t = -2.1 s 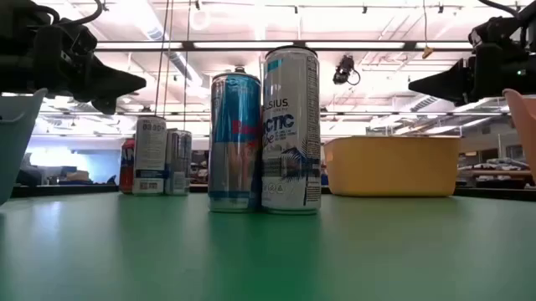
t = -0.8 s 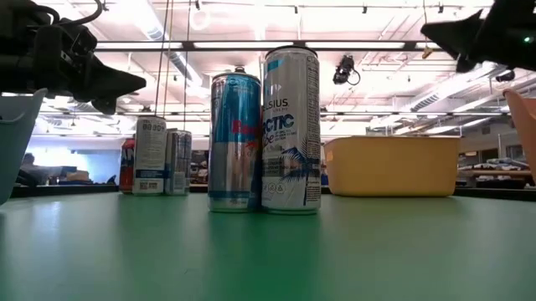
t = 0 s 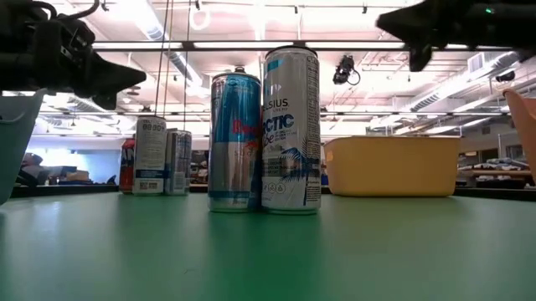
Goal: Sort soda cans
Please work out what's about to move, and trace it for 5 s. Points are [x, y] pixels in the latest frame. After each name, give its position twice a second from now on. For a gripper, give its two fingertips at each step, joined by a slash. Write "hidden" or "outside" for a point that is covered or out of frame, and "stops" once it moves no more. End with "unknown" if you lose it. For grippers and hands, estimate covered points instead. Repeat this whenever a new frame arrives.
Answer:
white slim Celsius can: hidden hidden hidden hidden hidden hidden hidden [394, 84] [403, 113] [415, 148] [404, 147]
robot's left gripper: [143, 75]/[143, 74] [143, 59]/[143, 58] [144, 69]/[144, 68] [144, 68]/[143, 68] [143, 75]/[142, 74] stops
robot's right gripper: [372, 22]/[371, 24] [328, 31]/[326, 45] [278, 75]/[290, 86] [264, 113]/[284, 119] [263, 131]/[282, 135] [265, 129]/[277, 132] [277, 69]/[288, 78] [372, 52]/[388, 53] [402, 101]/[422, 100] [404, 120]/[424, 119] [395, 119]/[414, 119]

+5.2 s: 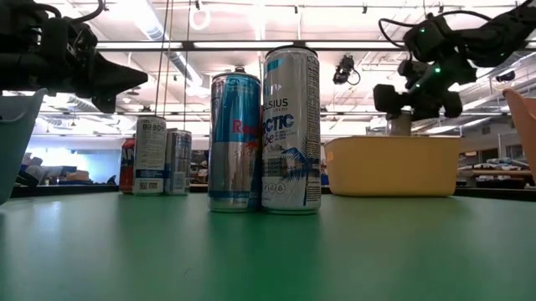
white slim Celsius can: [399, 146] [398, 149] [406, 156] [410, 158] [415, 161] stops
robot's right gripper: [386, 117]/[405, 117] [389, 126]/[408, 125] [393, 125]/[414, 124] [395, 135]/[418, 132] [391, 135]/[418, 131] [376, 105]/[400, 100] [323, 46]/[333, 62] [298, 52]/[308, 79] [277, 68]/[294, 101] [273, 71]/[290, 105] [273, 73]/[289, 106]

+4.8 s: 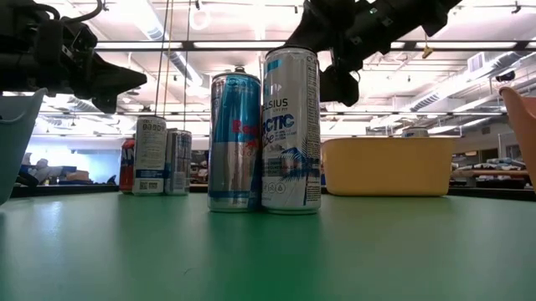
white Celsius can with blue band: hidden hidden hidden hidden hidden hidden hidden hidden [376, 75] [408, 106] [428, 131]
robot's right gripper: [272, 70]/[288, 104] [274, 75]/[290, 108] [276, 83]/[293, 112] [275, 81]/[290, 103] [285, 60]/[297, 83] [290, 73]/[300, 96] [283, 100]/[293, 113] [300, 60]/[309, 70] [378, 48]/[394, 46] [410, 80]/[430, 77] [412, 114]/[434, 111]

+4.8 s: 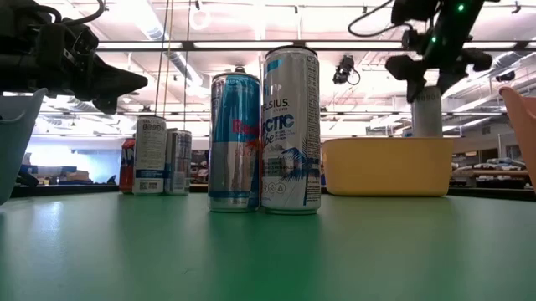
white Celsius can with blue band: [427, 124] [428, 142] [427, 158] stops
white Celsius Arctic Vibe can: [291, 130] [291, 130] [291, 130] [291, 130] [291, 130] [291, 130] [291, 130] [291, 130] [291, 130] [303, 91] [344, 72]
robot's right gripper: [411, 102]/[432, 99] [412, 130]/[434, 129] [410, 138]/[436, 138] [408, 138]/[437, 137] [397, 97]/[423, 97] [343, 34]/[345, 61] [300, 11]/[295, 44] [276, 33]/[276, 75] [276, 65]/[278, 93] [287, 40]/[292, 61] [333, 37]/[349, 40]

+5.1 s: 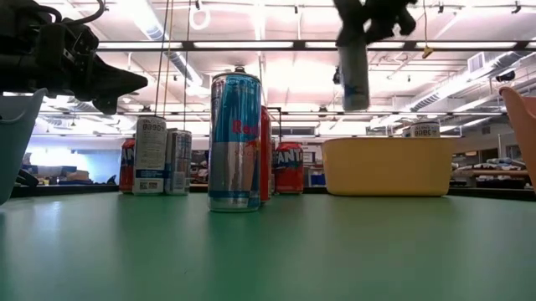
white Celsius Arctic Vibe can: [353, 70] [376, 123] [381, 135] [386, 148] [391, 161] stops
robot's left gripper: [144, 82]/[144, 82] [144, 87]/[144, 86] [144, 89]/[143, 89] [144, 89]/[144, 89] [144, 90]/[143, 89] [143, 90]/[143, 90] [146, 59]/[146, 59] [163, 64]/[164, 60] [159, 86]/[169, 80] [139, 109]/[153, 110] [144, 121]/[157, 125]
robot's right gripper: [339, 49]/[355, 50] [357, 101]/[375, 99] [369, 123]/[388, 122] [373, 124]/[394, 124] [373, 128]/[397, 129] [369, 122]/[391, 123] [341, 75]/[359, 77] [325, 73]/[341, 76] [319, 80]/[334, 83] [315, 77]/[330, 81] [314, 75]/[329, 80]

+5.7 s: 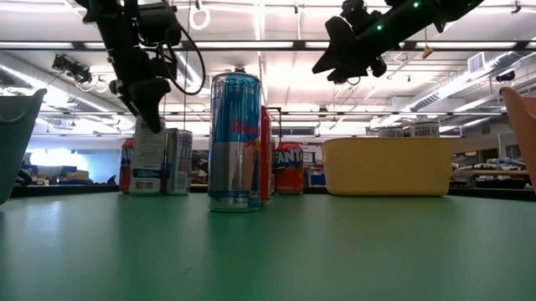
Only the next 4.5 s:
white Celsius can with blue band: [147, 156] [198, 135] [248, 115] [294, 107] [325, 148] stops
robot's left gripper: [147, 126]/[155, 130] [159, 99]/[167, 97] [224, 63]/[231, 54] [294, 84]/[298, 78] [322, 115]/[324, 113] [324, 116]/[327, 114] [323, 112]/[327, 110] [325, 92]/[327, 90] [333, 68]/[334, 61] [274, 30]/[273, 17]
robot's right gripper: [313, 73]/[327, 78] [312, 71]/[326, 77] [321, 38]/[333, 46] [343, 28]/[353, 37] [355, 31]/[363, 42] [356, 30]/[364, 41] [355, 29]/[363, 39] [364, 16]/[373, 30] [362, 11]/[367, 28] [327, 46]/[337, 62]

